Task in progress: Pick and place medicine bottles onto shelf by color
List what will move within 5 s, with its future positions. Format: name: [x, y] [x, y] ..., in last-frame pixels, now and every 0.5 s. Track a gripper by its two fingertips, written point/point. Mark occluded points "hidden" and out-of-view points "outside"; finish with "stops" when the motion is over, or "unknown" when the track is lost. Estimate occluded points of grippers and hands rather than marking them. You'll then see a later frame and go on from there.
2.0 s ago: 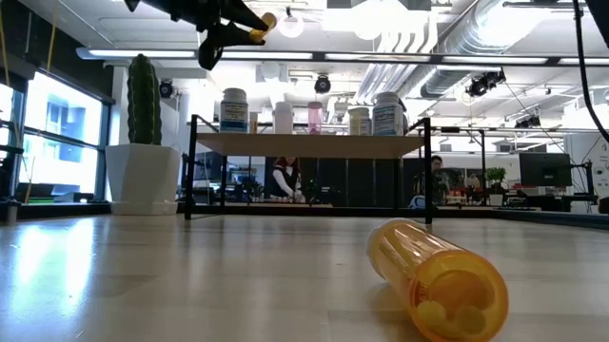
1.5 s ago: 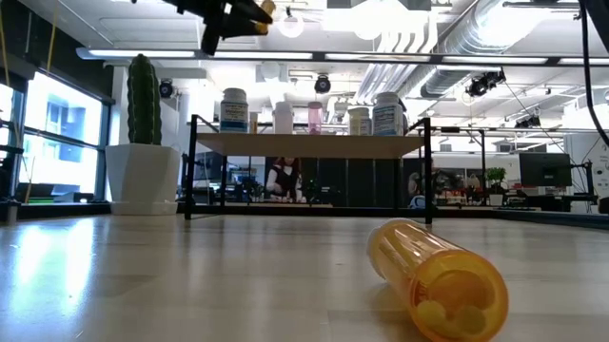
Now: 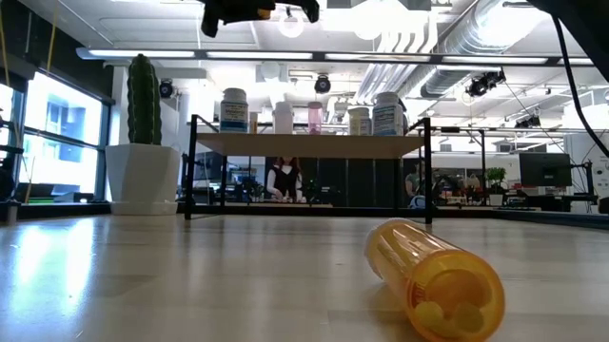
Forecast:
small amber pill bottle: [265, 7] [265, 7] [268, 10] [280, 24] [297, 43] [314, 62] [316, 91] [319, 89] [321, 80] [316, 96] [311, 111]
robot's left gripper: [271, 15]/[275, 9] [271, 16]/[275, 9] [269, 20]/[275, 10] [263, 28]/[274, 14] [255, 36]/[266, 24] [250, 39]/[261, 30] [248, 41]/[259, 33] [249, 41]/[260, 32] [249, 41]/[260, 32] [248, 45]/[259, 37] [248, 46]/[259, 37]
robot's right gripper: outside outside outside/[268, 1] [277, 18]/[280, 25] [293, 40]/[298, 44] [307, 53]/[313, 57] [306, 83]/[312, 86] [323, 86]/[329, 88] [308, 66]/[314, 71] [304, 77]/[311, 81] [302, 102]/[309, 104]

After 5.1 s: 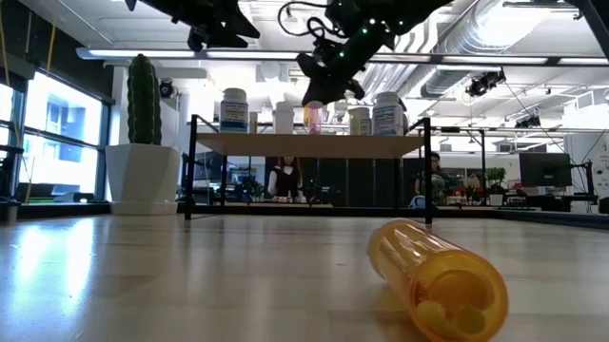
small amber pill bottle: [310, 114] [312, 119] [315, 122] [318, 125] stops
robot's left gripper: [248, 46]/[259, 37] [248, 46]/[259, 37] [248, 46]/[259, 37] [248, 46]/[259, 37] [248, 47]/[259, 38] [248, 47]/[259, 38] [248, 47]/[259, 38] [248, 47]/[259, 39] [247, 48]/[258, 40] [239, 32]/[248, 18] [228, 26]/[229, 2]
robot's right gripper: [304, 105]/[310, 107] [306, 114]/[313, 117] [308, 121]/[314, 123] [310, 123]/[316, 125] [313, 125]/[320, 127] [312, 126]/[320, 127] [312, 122]/[321, 124] [310, 113]/[319, 116] [307, 89]/[316, 93] [307, 74]/[315, 80] [298, 50]/[306, 60]

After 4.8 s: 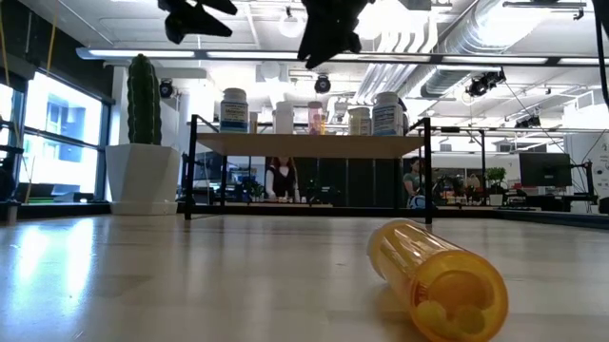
robot's left gripper: [232, 35]/[237, 17] [213, 6]/outside outside outside outside outside outside outside outside outside outside
robot's right gripper: [301, 61]/[309, 69] [294, 23]/[305, 40] outside outside outside [360, 186]/[453, 220] [423, 293]/[496, 307] [283, 148]/[326, 171] outside outside outside

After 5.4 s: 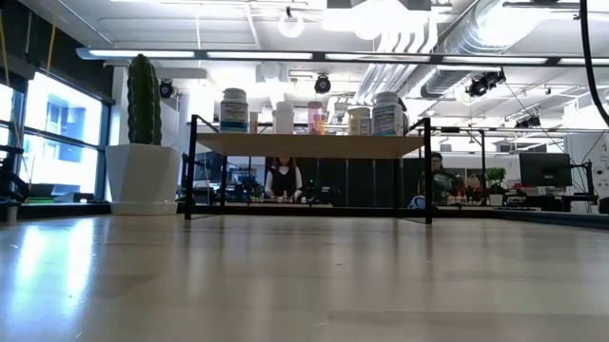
amber pill bottle with tablets: hidden hidden hidden hidden hidden hidden hidden [236, 2] [262, 13] [276, 14] [278, 11]
robot's left gripper: outside outside outside outside outside outside outside [246, 0]/outside [269, 24]/[273, 18] [283, 21]/[287, 15] [286, 9]/[290, 3]

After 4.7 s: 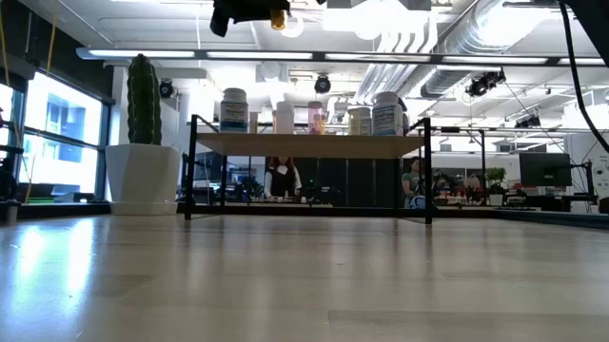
amber pill bottle with tablets: [278, 11] [279, 10] [279, 9] [280, 9] [280, 11] [287, 25] [300, 41] [319, 13] [327, 30] [341, 56] [348, 65]
robot's left gripper: [284, 16]/[288, 10] [286, 9]/[290, 3] [286, 9]/[290, 3] [286, 9]/[290, 4] [284, 13]/[291, 4] [272, 12]/[282, 2] [257, 19]/[268, 14] [253, 29]/[263, 25] stops
robot's right gripper: outside outside outside outside/[275, 0] outside/[276, 3] [281, 12]/[284, 18] [293, 30]/[297, 36] [314, 6]/[318, 11] [327, 17]/[331, 21] [335, 54]/[339, 58] [339, 54]/[344, 60]

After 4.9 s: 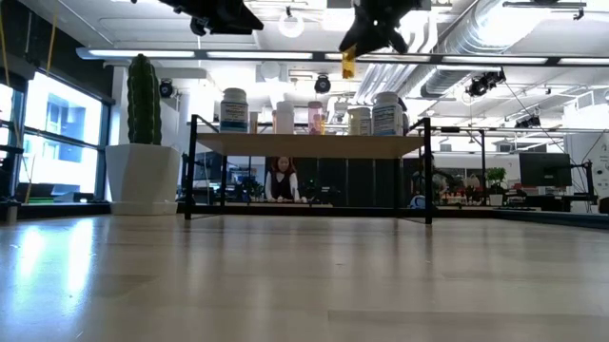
amber pill bottle with tablets: [348, 61] [348, 83] [348, 101] [345, 113] [348, 118] stops
robot's left gripper: [253, 32]/[263, 28] [253, 32]/[263, 28] [253, 32]/[263, 28] [253, 32]/[263, 28] [253, 32]/[263, 28] [253, 32]/[263, 28] [253, 32]/[263, 29] [263, 31]/[269, 22] [266, 7]/outside outside [171, 53]/[156, 29]
robot's right gripper: [340, 50]/[345, 56] [338, 72]/[344, 76] [341, 93]/[348, 97] [336, 104]/[343, 108] [339, 110]/[346, 113] [335, 107]/[348, 112] [323, 89]/[336, 96] [329, 47]/[341, 58] outside/[356, 9] outside outside

